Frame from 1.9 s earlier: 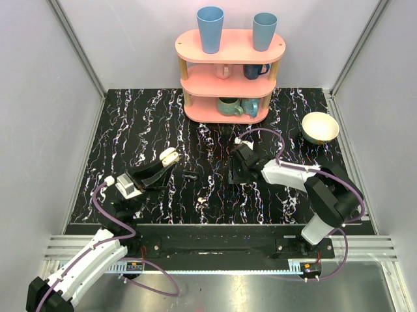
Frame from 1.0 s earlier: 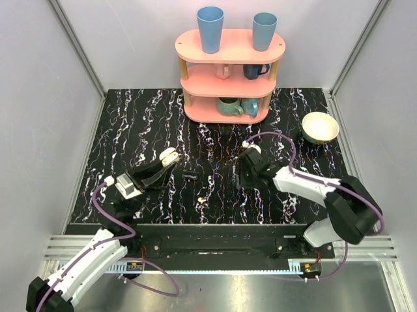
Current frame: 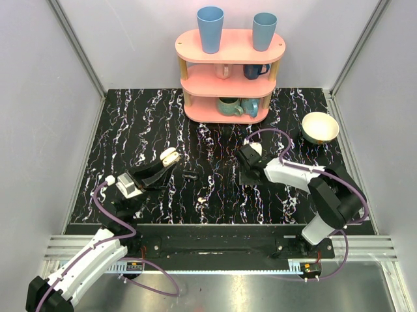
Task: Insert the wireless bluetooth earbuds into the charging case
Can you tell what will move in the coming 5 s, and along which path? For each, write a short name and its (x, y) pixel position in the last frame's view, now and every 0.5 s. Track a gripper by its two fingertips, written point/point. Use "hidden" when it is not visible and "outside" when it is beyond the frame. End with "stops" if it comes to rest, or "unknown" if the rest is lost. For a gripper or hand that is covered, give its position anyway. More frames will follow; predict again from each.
cream earbud charging case: (169, 157) (169, 157) (169, 157) (169, 157) (170, 156) (171, 155) (174, 152) (176, 151) (181, 150) stops
cream wireless earbud: hidden (245, 184) (245, 184) (245, 184) (246, 184) hidden (217, 141) (203, 140) (192, 143) (185, 148) (184, 149)
left gripper: (164, 160)/(175, 163) (164, 160)/(175, 163) (164, 160)/(175, 163) (164, 160)/(175, 163) (164, 160)/(176, 163) (166, 159)/(177, 162) (168, 155)/(179, 159) (171, 154)/(182, 159) (174, 153)/(186, 157) stops
right gripper: (240, 185)/(252, 184) (240, 183)/(251, 183) (241, 183)/(250, 183) (242, 183)/(249, 183) (240, 178)/(246, 178) (234, 165)/(239, 166) (216, 145)/(220, 142) (202, 142)/(206, 139) (190, 145)/(194, 142) (185, 150)/(188, 146) (183, 151)/(186, 147)

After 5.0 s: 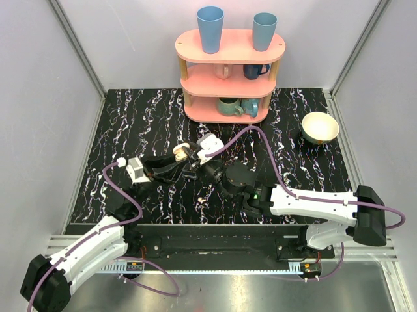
cream earbud charging case: (182, 151) (180, 152) (180, 152) (180, 152) (179, 151) (174, 150) (160, 150) (159, 151) (151, 152) stops
left gripper: (175, 154)/(187, 159) (175, 155)/(186, 159) (175, 155)/(186, 159) (175, 155)/(186, 159) (172, 155)/(183, 159) (167, 153)/(179, 157) (154, 155)/(166, 157) (153, 156)/(166, 158) (145, 158)/(158, 158) stops
right gripper: (183, 151)/(186, 147) (181, 151)/(184, 148) (182, 153)/(185, 150) (182, 156)/(187, 149) (182, 165)/(194, 148) (196, 156)/(218, 139) (214, 171)/(225, 161) (202, 192)/(212, 196) (196, 199)/(207, 206) stops

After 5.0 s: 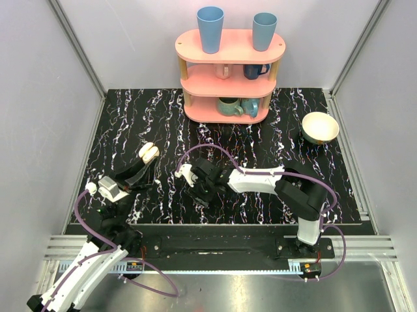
cream earbud charging case: (149, 152) (149, 152) (150, 151) (150, 151) (150, 151) (149, 151) (150, 151) (150, 151) (150, 151) (150, 151) (157, 150)
left gripper: (143, 159)/(156, 159) (143, 159)/(156, 159) (143, 158)/(157, 158) (143, 158)/(157, 158) (143, 158)/(157, 158) (143, 158)/(157, 158) (144, 158)/(158, 158) (144, 157)/(158, 158) (144, 157)/(158, 158) (144, 157)/(158, 158) (151, 156)/(164, 157)
right gripper: (195, 199)/(207, 206) (196, 198)/(207, 204) (198, 197)/(206, 201) (202, 194)/(208, 194) (202, 194)/(208, 196) (202, 195)/(208, 198) (203, 195)/(208, 198) (203, 195)/(208, 198) (203, 194)/(208, 197) (203, 184)/(208, 187) (194, 159)/(196, 155)

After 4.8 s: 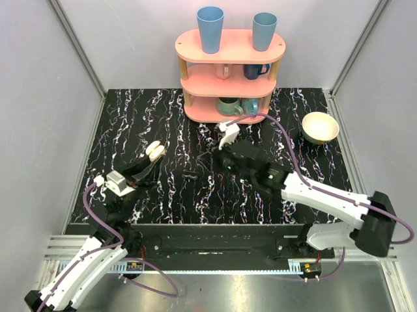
cream earbud charging case: (155, 150) (161, 151) (166, 151) (167, 151) (167, 151) (167, 151) (167, 150) (165, 149) stops
left gripper: (149, 156)/(162, 157) (155, 156)/(168, 157) (160, 155)/(173, 157) (161, 155)/(174, 157) (161, 155)/(174, 157) (161, 155)/(174, 157) (160, 155)/(173, 157) (158, 154)/(171, 156) stops
right gripper: (197, 160)/(199, 157) (187, 156)/(189, 153) (177, 153)/(179, 149) (171, 152)/(173, 148) (165, 152)/(167, 148) (163, 153)/(165, 149) (161, 153)/(163, 149) (160, 152)/(162, 148) stops

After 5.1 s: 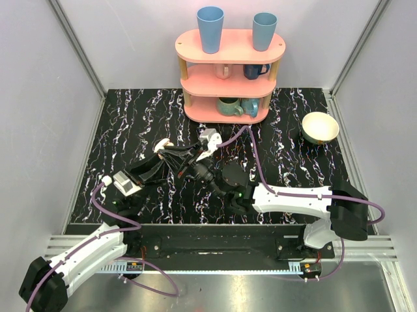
cream earbud charging case: (163, 148) (163, 148) (163, 148) (162, 149) (164, 151) (171, 155) (179, 160) (193, 166) (193, 166) (193, 168) (206, 167)
left gripper: (156, 153)/(169, 155) (156, 153)/(169, 155) (157, 153)/(169, 155) (155, 154)/(168, 156) (158, 156)/(171, 158) (164, 159)/(176, 161) (173, 162)/(183, 166) (187, 167)/(197, 173) (187, 167)/(197, 173) (187, 167)/(197, 172) (201, 167)/(209, 172)
right gripper: (158, 153)/(161, 149) (158, 153)/(165, 148) (156, 157)/(167, 148) (162, 153)/(177, 140) (175, 147)/(194, 132) (191, 138)/(215, 128) (206, 130)/(222, 122) (193, 146)/(214, 128) (190, 152)/(210, 132) (194, 157)/(216, 138) (221, 150)/(243, 137)

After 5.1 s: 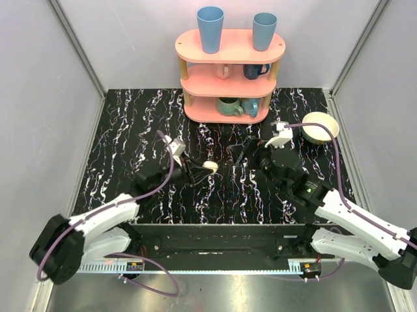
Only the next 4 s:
cream earbud charging case: (210, 167) (218, 175) (223, 179) stops
left gripper: (205, 166)/(212, 172) (215, 173)/(220, 179) (221, 176)/(226, 181) (224, 178)/(229, 184) (223, 179)/(227, 185) (222, 178)/(226, 184) (218, 171)/(219, 180) (208, 160)/(202, 175) (183, 149)/(180, 165)
right gripper: (229, 148)/(250, 137) (233, 151)/(253, 141) (236, 152)/(255, 143) (238, 153)/(258, 144) (238, 153)/(258, 144) (238, 153)/(258, 144) (239, 153)/(258, 144) (242, 154)/(259, 144) (259, 159)/(268, 141)

